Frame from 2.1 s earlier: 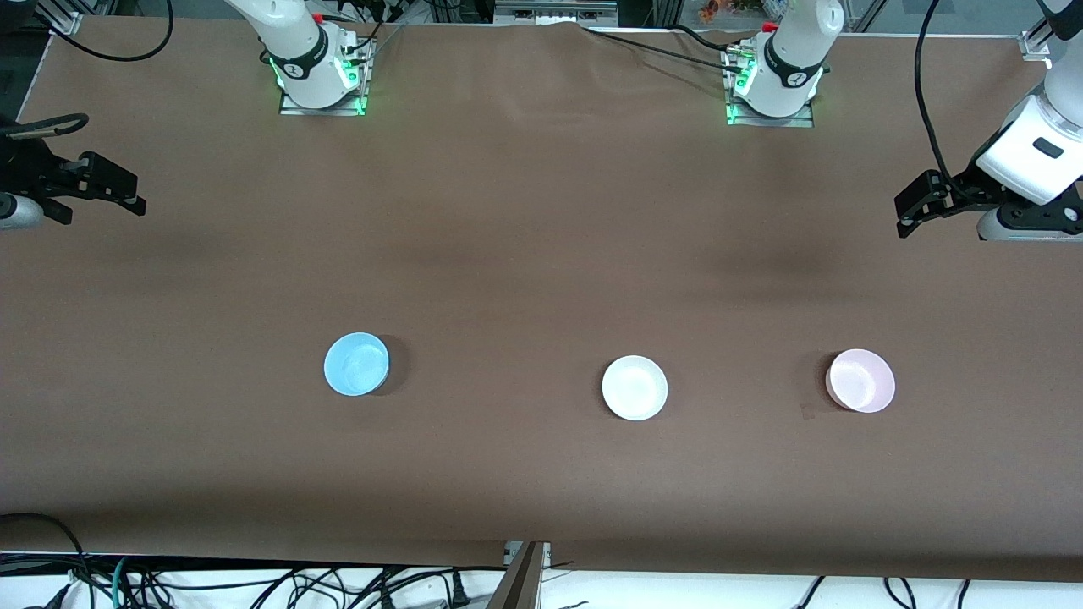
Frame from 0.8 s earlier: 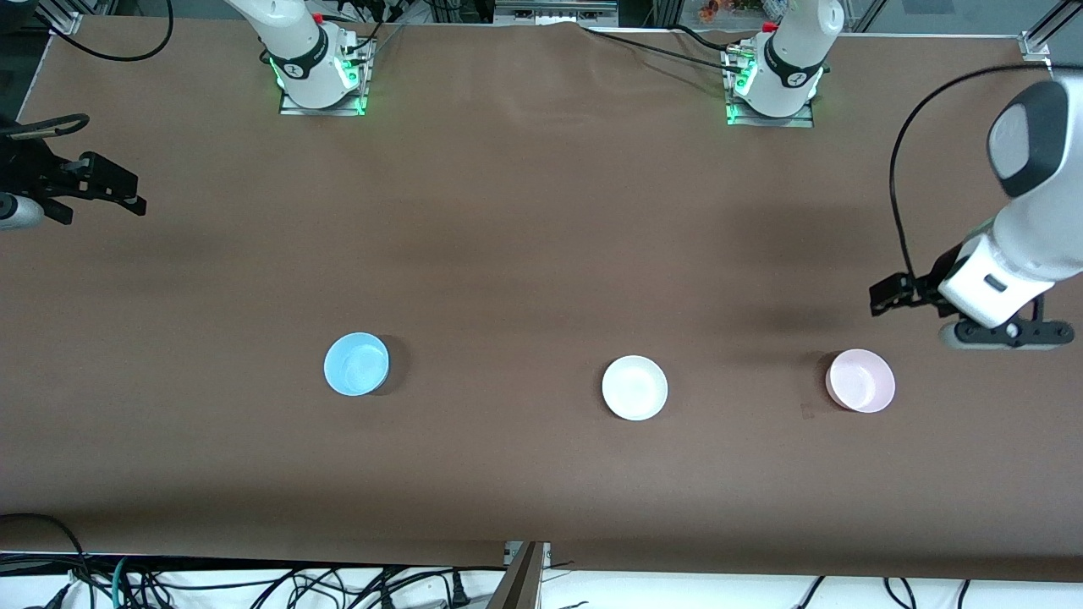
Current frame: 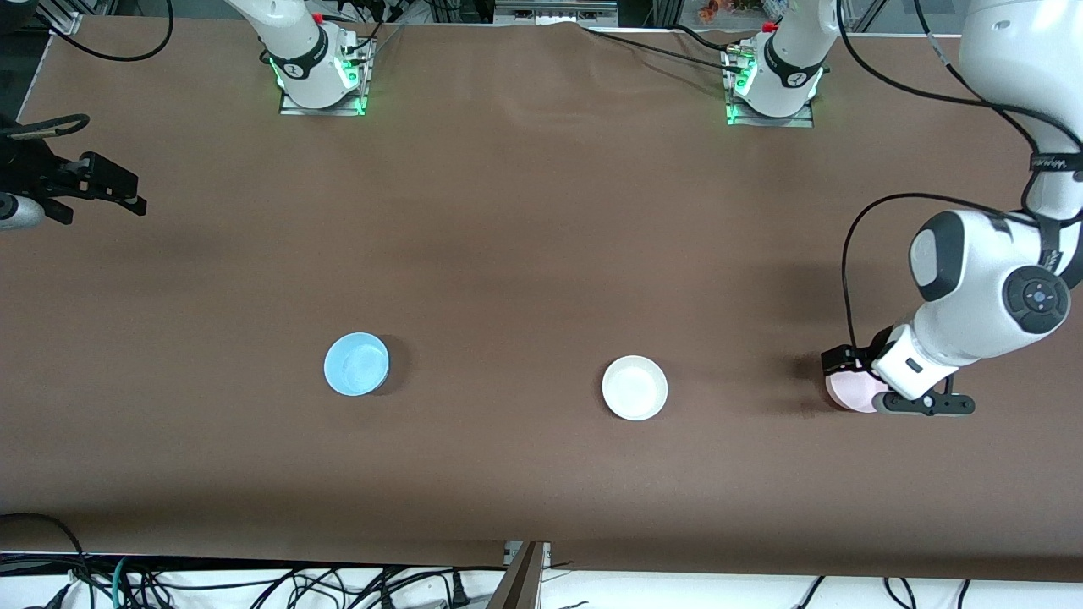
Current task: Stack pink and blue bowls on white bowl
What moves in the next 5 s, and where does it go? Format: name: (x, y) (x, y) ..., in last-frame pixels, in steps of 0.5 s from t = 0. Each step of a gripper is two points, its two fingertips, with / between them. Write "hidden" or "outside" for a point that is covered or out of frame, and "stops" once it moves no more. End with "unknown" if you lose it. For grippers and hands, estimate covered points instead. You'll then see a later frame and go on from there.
robot's left gripper: (826, 370)/(877, 372) (822, 377)/(870, 378) (813, 375)/(860, 375) (805, 369)/(851, 372) (808, 371)/(853, 372) (807, 371)/(851, 371) (808, 374)/(847, 374) (812, 375)/(840, 375) stops
robot's right gripper: (74, 218)/(141, 210) (74, 218)/(141, 211) (77, 225)/(143, 218) (128, 253)/(186, 246) (175, 289)/(229, 281) (252, 330)/(301, 324) (280, 350)/(325, 346) (300, 358)/(339, 355) (317, 361)/(341, 359) (321, 361)/(337, 360) (326, 361)/(334, 360)

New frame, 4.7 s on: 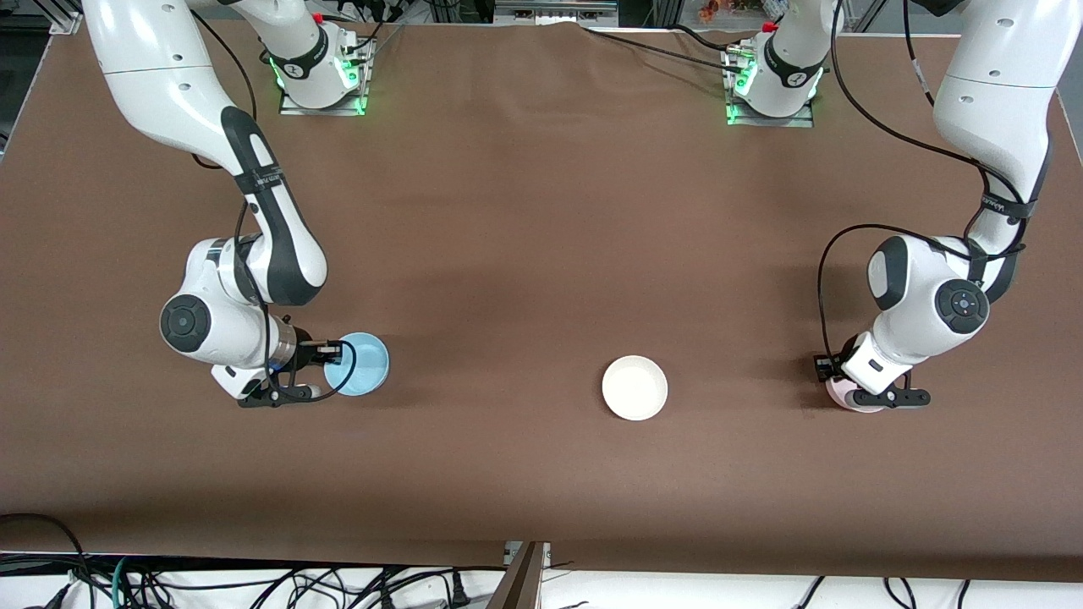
blue bowl: (355, 364) (350, 361) (345, 359) (317, 339) (261, 302) (239, 294) stops
pink bowl: (860, 381) (860, 381) (861, 381) (860, 382) (842, 379) (792, 364) (730, 355) (678, 352) (660, 366) (650, 374) (641, 382)
robot's left gripper: (820, 377)/(833, 377) (823, 378)/(831, 378) (831, 379)/(833, 379) (830, 382)/(831, 382) (808, 381)/(809, 381) (753, 362)/(755, 362) (692, 347)/(693, 347) (647, 358)/(649, 357) (636, 383)/(637, 382) (628, 390)/(629, 389) (620, 391)/(621, 389)
robot's right gripper: (323, 361)/(336, 360) (329, 361)/(331, 361) (327, 367)/(328, 367) (281, 340)/(282, 340) (213, 301)/(215, 301) (191, 298)/(193, 298) stops

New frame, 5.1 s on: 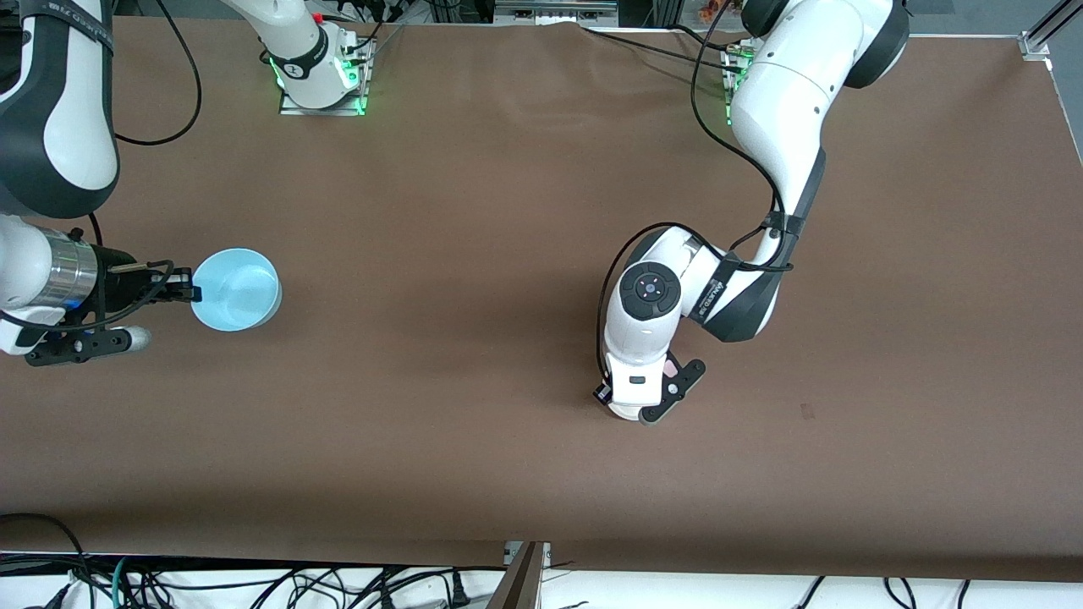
blue bowl: (235, 289) (235, 289) (237, 289) (237, 289) (237, 289) (312, 310) (414, 338) (515, 366) (574, 364) (605, 367) (621, 370)
robot's left gripper: (620, 391)/(620, 390) (620, 391)/(621, 390) (619, 393)/(621, 391) (619, 398)/(627, 390) (619, 399)/(629, 390) (661, 384)/(673, 376) (743, 363)/(759, 358) (841, 336)/(862, 333) (850, 312)/(886, 307) (862, 281)/(902, 278) (878, 266)/(922, 266)
robot's right gripper: (196, 295)/(197, 295) (196, 295)/(197, 295) (197, 295)/(198, 295) (197, 295)/(198, 295) (197, 295)/(198, 295) (212, 294)/(213, 294) (337, 337)/(338, 337) (487, 359)/(488, 359) (545, 354)/(546, 354) (576, 355)/(577, 355) (599, 360)/(600, 361)

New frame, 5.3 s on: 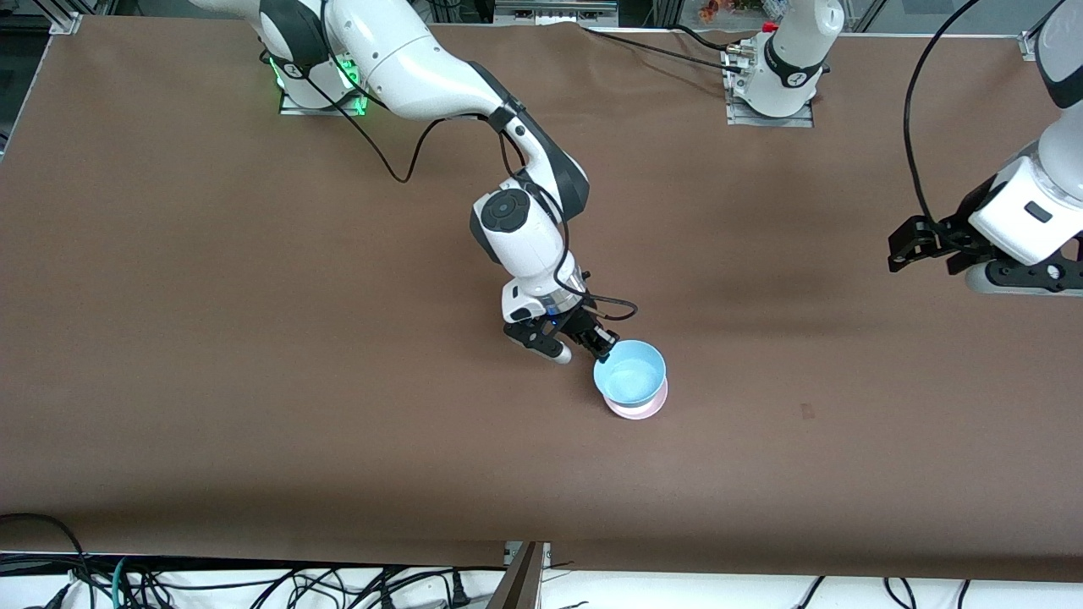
robot's left gripper: (892, 265)/(943, 267) (890, 264)/(958, 267) (889, 265)/(957, 268) (888, 265)/(956, 268) (888, 265)/(956, 268) (888, 266)/(956, 268) (888, 267)/(956, 269) (886, 268)/(954, 271) (891, 270)/(960, 273) (875, 294)/(941, 297) (890, 296)/(956, 297)
robot's right gripper: (603, 359)/(604, 360) (604, 358)/(605, 359) (604, 359)/(605, 359) (603, 359)/(603, 359) (601, 359)/(602, 360) (601, 360)/(602, 360) (593, 356)/(608, 363) (553, 352)/(590, 371) (410, 333)/(461, 355) (223, 258)/(277, 277) (136, 181)/(193, 196)

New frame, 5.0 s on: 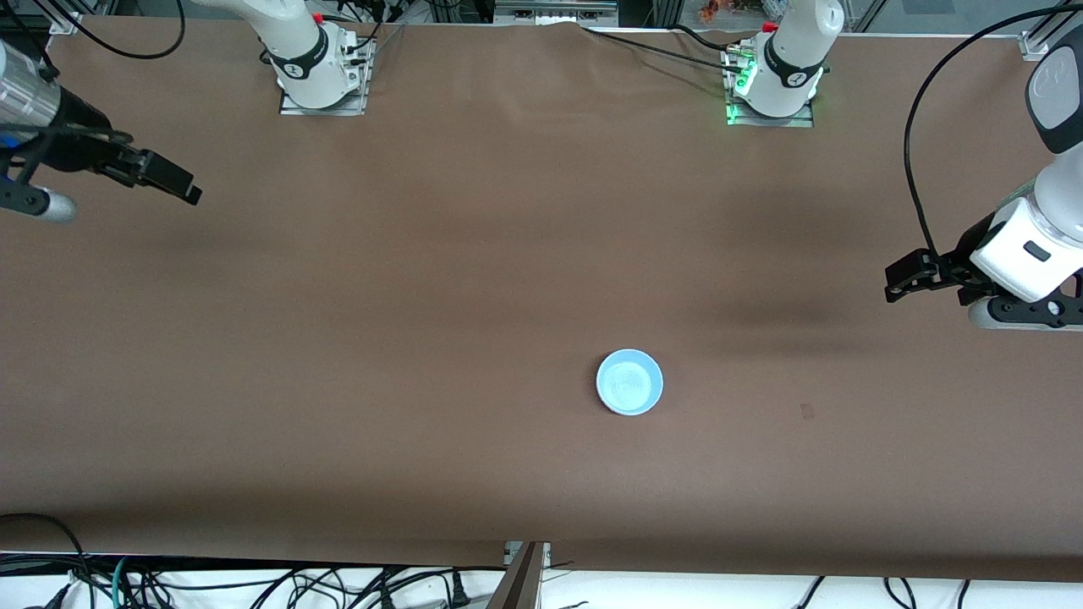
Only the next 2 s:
robot's right gripper: (136, 181)/(193, 197) (140, 179)/(199, 191) (128, 194)/(192, 201) (119, 209)/(183, 217) (118, 205)/(182, 213)

